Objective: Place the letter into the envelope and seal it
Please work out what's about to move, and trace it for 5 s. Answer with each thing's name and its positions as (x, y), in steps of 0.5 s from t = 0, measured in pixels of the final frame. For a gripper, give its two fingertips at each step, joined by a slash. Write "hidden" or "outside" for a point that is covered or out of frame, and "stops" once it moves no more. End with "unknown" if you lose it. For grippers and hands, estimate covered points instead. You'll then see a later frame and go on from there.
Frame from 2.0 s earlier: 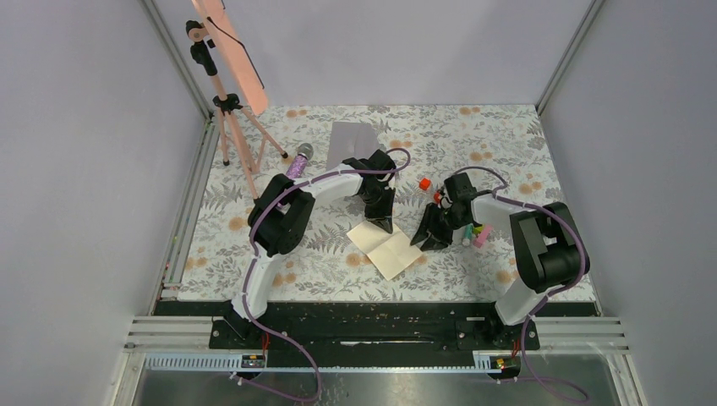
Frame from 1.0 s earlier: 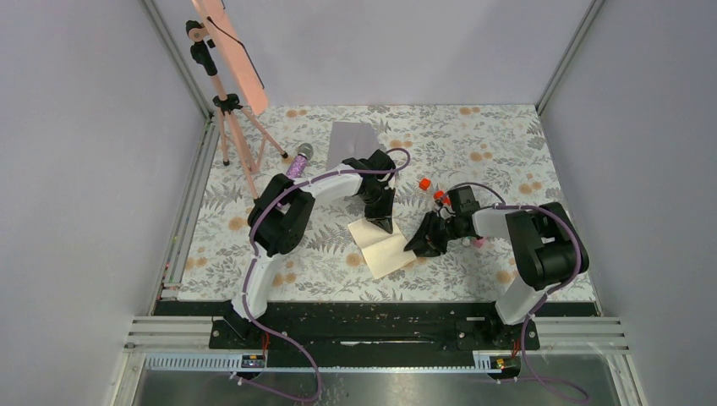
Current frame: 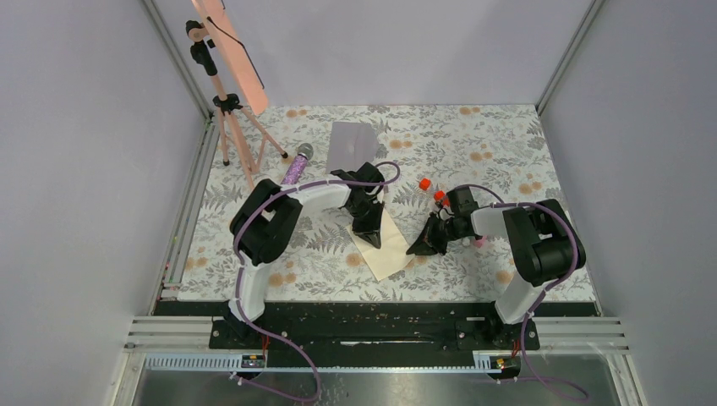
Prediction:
cream paper letter: (382, 246) (385, 244) (388, 244) (393, 245) (398, 246) (400, 249) (401, 250) (400, 249) (398, 246) (398, 253) (398, 259)
robot's left gripper: (379, 247)/(380, 247) (369, 251)/(370, 252) (371, 252)/(371, 252) (379, 254)/(379, 254) (384, 257)/(385, 257) (386, 225)/(386, 224) (384, 231)/(385, 231) (384, 231)/(385, 231) (384, 232)/(385, 232) (381, 236)/(382, 236) (378, 243)/(378, 242)
robot's right gripper: (408, 252)/(408, 252) (411, 250)/(411, 250) (407, 242)/(413, 249) (404, 243)/(409, 250) (408, 246)/(408, 246) (415, 249)/(415, 249) (414, 245)/(419, 249) (418, 256)/(418, 256) (415, 242)/(415, 242) (408, 243)/(421, 254) (411, 248)/(423, 261)

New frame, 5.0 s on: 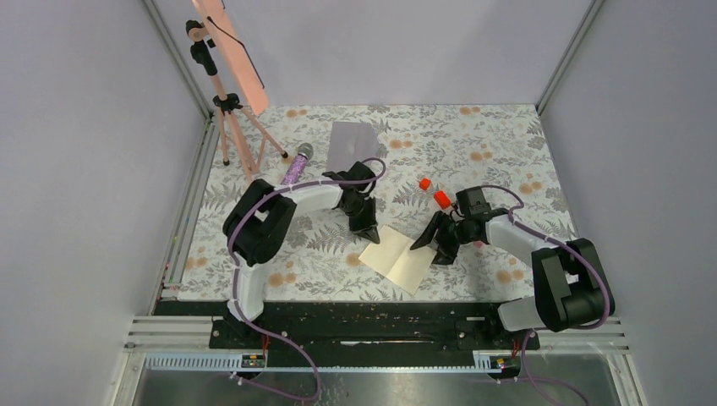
cream paper letter: (398, 259) (397, 253) (396, 247) (400, 248) (403, 249) (402, 247) (401, 244) (397, 244) (393, 244) stops
robot's left gripper: (378, 242)/(379, 242) (368, 253)/(368, 253) (374, 250)/(375, 250) (380, 247)/(381, 247) stops
robot's right gripper: (411, 248)/(423, 261) (415, 250)/(415, 250) (415, 235)/(422, 238) (409, 243)/(421, 251) (413, 248)/(425, 257) (424, 251)/(424, 251) (423, 243)/(423, 243) (414, 240)/(416, 241) (392, 236)/(407, 243) (389, 237)/(404, 244) (388, 237)/(400, 242)

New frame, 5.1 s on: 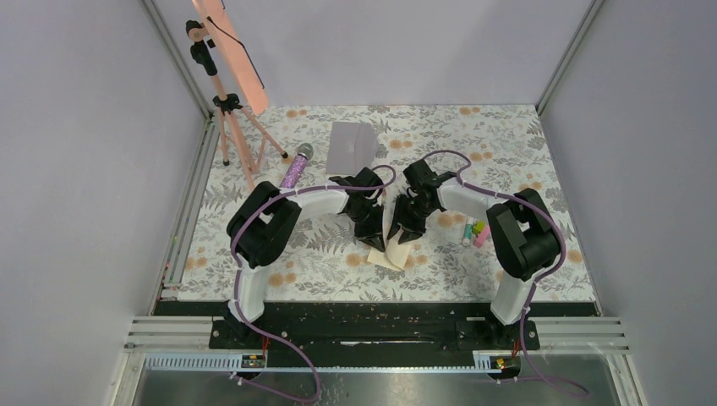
robot's left gripper: (383, 249)/(384, 249) (369, 247)/(369, 247) (370, 248)/(370, 248) (375, 244)/(376, 244) (376, 242)/(377, 242) stops
robot's right gripper: (389, 238)/(399, 241) (393, 241)/(393, 241) (394, 241)/(394, 241) (393, 241)/(393, 241) (393, 241)/(393, 241) (392, 240)/(392, 240) (384, 241)/(384, 241) stops

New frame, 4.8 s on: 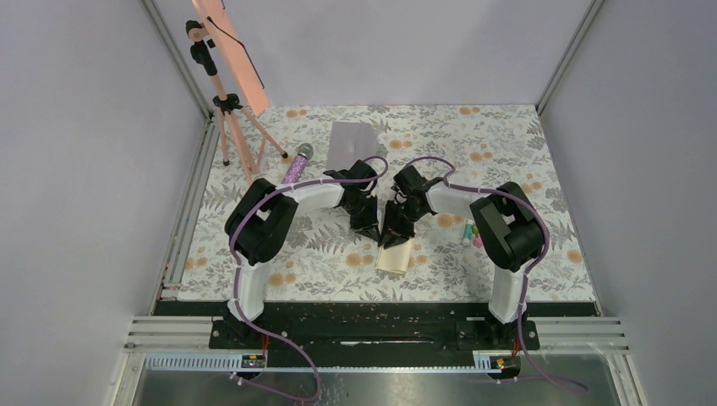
cream paper letter: (395, 250) (395, 250) (398, 249) (398, 249) (401, 249) (411, 249) stops
robot's left gripper: (380, 240)/(380, 240) (380, 241)/(381, 240) (371, 243)/(372, 243) (376, 251)/(377, 251) (380, 256)/(381, 256) stops
robot's right gripper: (379, 245)/(384, 246) (382, 246)/(382, 246) (381, 246)/(381, 246) (381, 245)/(381, 245) (381, 244)/(381, 244) (386, 215)/(393, 217) (435, 221)/(461, 231) (435, 242)/(453, 256) (439, 242)/(446, 248) stops

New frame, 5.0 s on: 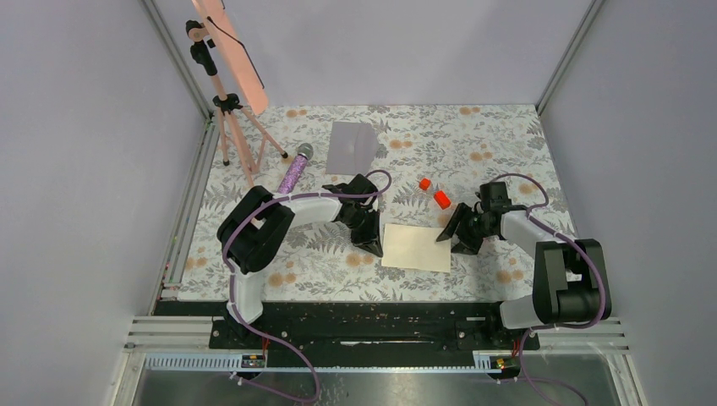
cream paper letter: (417, 248) (416, 249) (415, 250) (410, 247) (404, 244) (401, 243) (401, 242) (399, 241) stops
robot's left gripper: (382, 255)/(382, 255) (381, 255)/(381, 255) (380, 255)/(381, 255) (392, 234)/(393, 234) (387, 236)/(387, 236) (379, 233)/(379, 233) stops
robot's right gripper: (438, 239)/(451, 249) (442, 246)/(445, 248) (440, 247)/(454, 256) (442, 246)/(456, 256) (437, 241)/(451, 252) (429, 237)/(439, 249) (428, 238)/(432, 242) (425, 236)/(430, 242) (419, 226)/(424, 233) (411, 228)/(417, 236) (410, 234)/(410, 234)

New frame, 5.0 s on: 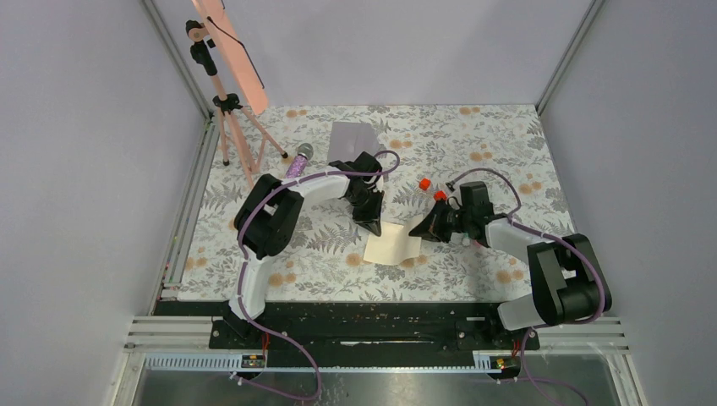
robot's right gripper: (410, 233)/(410, 233) (400, 236)/(400, 236) (396, 242)/(396, 242) (395, 241)/(395, 241) (395, 241)/(395, 241) (391, 235)/(391, 235) (388, 235)/(388, 235) (392, 235)/(392, 235) (391, 233)/(391, 233) (384, 235)/(395, 237) (382, 232)/(397, 236)

